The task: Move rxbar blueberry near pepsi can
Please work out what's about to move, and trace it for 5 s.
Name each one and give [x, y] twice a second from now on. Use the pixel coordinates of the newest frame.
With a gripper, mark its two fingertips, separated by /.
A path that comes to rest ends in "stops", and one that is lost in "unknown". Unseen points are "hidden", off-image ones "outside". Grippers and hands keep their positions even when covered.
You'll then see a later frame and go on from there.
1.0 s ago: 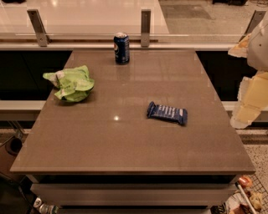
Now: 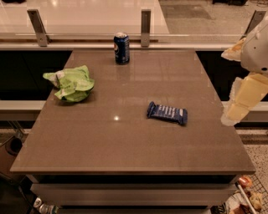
robot gripper: [224, 122]/[222, 55] [207, 126]/[209, 65] [189, 131]/[196, 75] [173, 134]/[185, 83] [164, 138]/[178, 89] [163, 139]/[176, 92] [161, 136]/[174, 95] [158, 132]/[171, 96] [156, 127]/[167, 99] [157, 118]/[164, 101] [159, 112]/[164, 99]

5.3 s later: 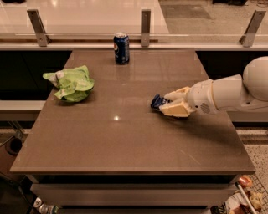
blue rxbar snack bar: [170, 106] [176, 90] [180, 69] [175, 51] [168, 44] [160, 44] [154, 49] [154, 56] [152, 59] [148, 59] [147, 59]
robot gripper: [160, 108]/[165, 97] [166, 92]/[171, 81] [170, 71]/[175, 61] [164, 52]/[170, 43] [157, 46]/[163, 37] [151, 46]/[156, 37] [145, 51]/[150, 42] [146, 58]/[151, 49] [143, 60]/[148, 52] [140, 61]/[145, 52] [139, 61]/[144, 53]

